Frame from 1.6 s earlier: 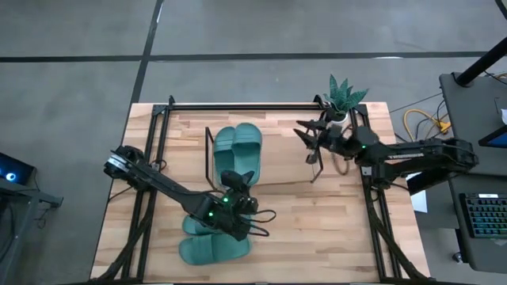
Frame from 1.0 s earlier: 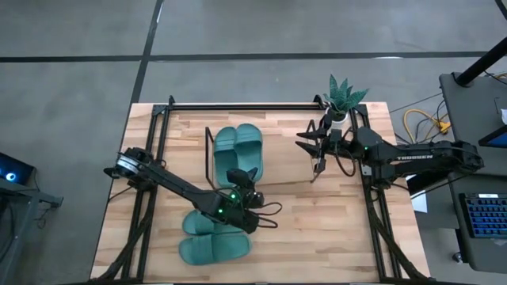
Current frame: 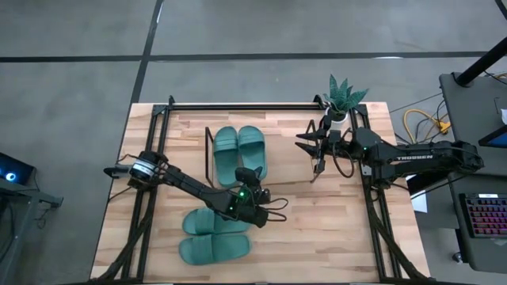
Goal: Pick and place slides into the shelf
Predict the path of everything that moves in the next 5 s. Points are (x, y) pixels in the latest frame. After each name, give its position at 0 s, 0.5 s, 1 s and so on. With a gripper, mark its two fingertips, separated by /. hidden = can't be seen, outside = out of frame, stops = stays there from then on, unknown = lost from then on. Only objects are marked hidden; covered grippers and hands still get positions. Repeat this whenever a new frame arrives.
robot's left gripper: (261, 167)/(261, 168) (258, 169)/(258, 171) (260, 173)/(261, 178) (262, 182)/(261, 189) (256, 194)/(255, 202) (248, 173)/(249, 181) (227, 181)/(226, 190) (199, 171)/(198, 180) (200, 176)/(198, 186) (200, 177)/(198, 187) (190, 173)/(188, 182)
robot's right gripper: (295, 142)/(296, 136) (295, 142)/(296, 137) (294, 143)/(295, 138) (294, 144)/(295, 139) (293, 146)/(294, 141) (293, 168)/(293, 162) (295, 179)/(294, 174) (292, 171)/(292, 167) (274, 170)/(276, 162) (260, 170)/(260, 161) (255, 158)/(255, 149)

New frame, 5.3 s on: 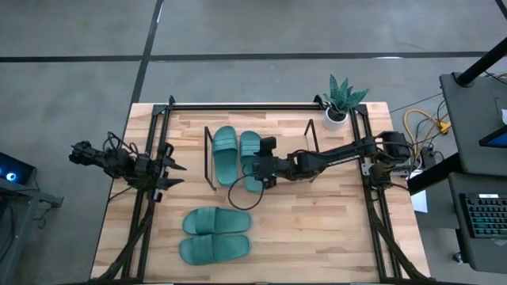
robot's right gripper: (254, 163)/(254, 153) (256, 156)/(256, 147) (255, 154)/(255, 150) (253, 151)/(253, 150) (253, 147)/(253, 146) (252, 146)/(252, 146) (254, 147)/(254, 147) (253, 147)/(253, 147) (251, 151)/(252, 149) (245, 155)/(249, 146) (232, 165)/(231, 156)

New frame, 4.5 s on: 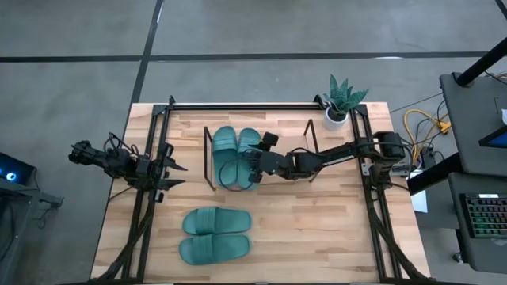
robot's right gripper: (245, 155)/(249, 146) (232, 165)/(231, 156) (231, 153)/(230, 144) (229, 153)/(228, 144) (230, 147)/(229, 141) (230, 147)/(229, 143) (228, 149)/(228, 149) (225, 148)/(225, 148) (226, 148)/(226, 148) (225, 152)/(225, 151) (225, 156)/(226, 154)

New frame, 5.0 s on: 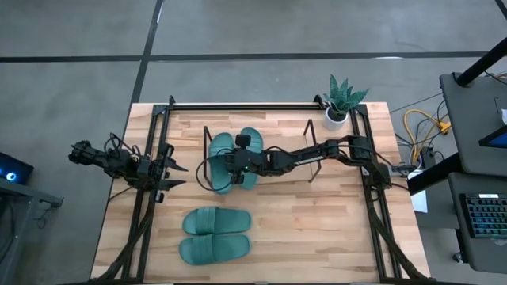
robot's right gripper: (225, 156)/(226, 154) (224, 163)/(226, 154) (227, 167)/(228, 157) (242, 157)/(243, 148) (247, 148)/(248, 140) (249, 148)/(249, 146) (247, 147)/(247, 146) (245, 147)/(245, 147) (243, 150)/(243, 150) (243, 155)/(243, 149) (240, 161)/(241, 152)

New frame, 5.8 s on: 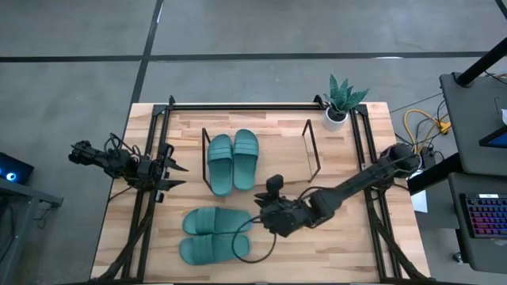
robot's left gripper: (191, 174)/(189, 183) (191, 174)/(189, 183) (191, 174)/(189, 183) (193, 182)/(193, 191) (216, 187)/(214, 196) (221, 194)/(216, 204) (206, 196)/(203, 206) (198, 201)/(194, 210) (195, 209)/(190, 217) (202, 210)/(197, 219) (200, 207)/(196, 215)
robot's right gripper: (255, 199)/(255, 196) (268, 225)/(268, 222) (267, 210)/(267, 208) (267, 209)/(267, 207) (267, 202)/(267, 200) (268, 196)/(268, 194) stops

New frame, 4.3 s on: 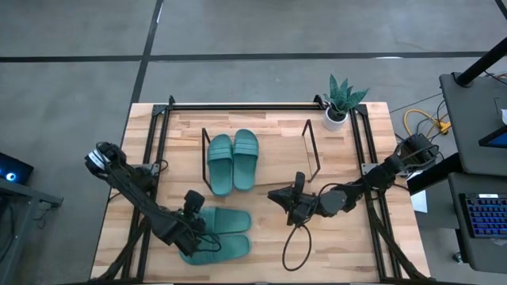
teal slide sandal: (216, 221) (217, 221) (218, 220) (221, 221) (225, 222) (227, 222) (226, 223) (231, 209) (237, 194) (246, 189) (252, 191)
robot's left gripper: (197, 209)/(192, 217) (202, 208)/(198, 216) (204, 209)/(200, 216) (209, 210)/(207, 217) (212, 214)/(210, 220) (211, 216)/(211, 218) (212, 213)/(212, 213) (214, 200)/(214, 200) (218, 184)/(218, 184) (227, 179)/(227, 179) (230, 180)/(230, 180)
robot's right gripper: (268, 195)/(268, 193) (268, 195)/(268, 193) (268, 195)/(268, 193) (268, 195)/(268, 193) (268, 195)/(268, 193) (268, 195)/(268, 193) (269, 192)/(269, 190) (271, 200)/(271, 197) (275, 211)/(274, 200) (276, 208)/(275, 198) (277, 200)/(277, 191)

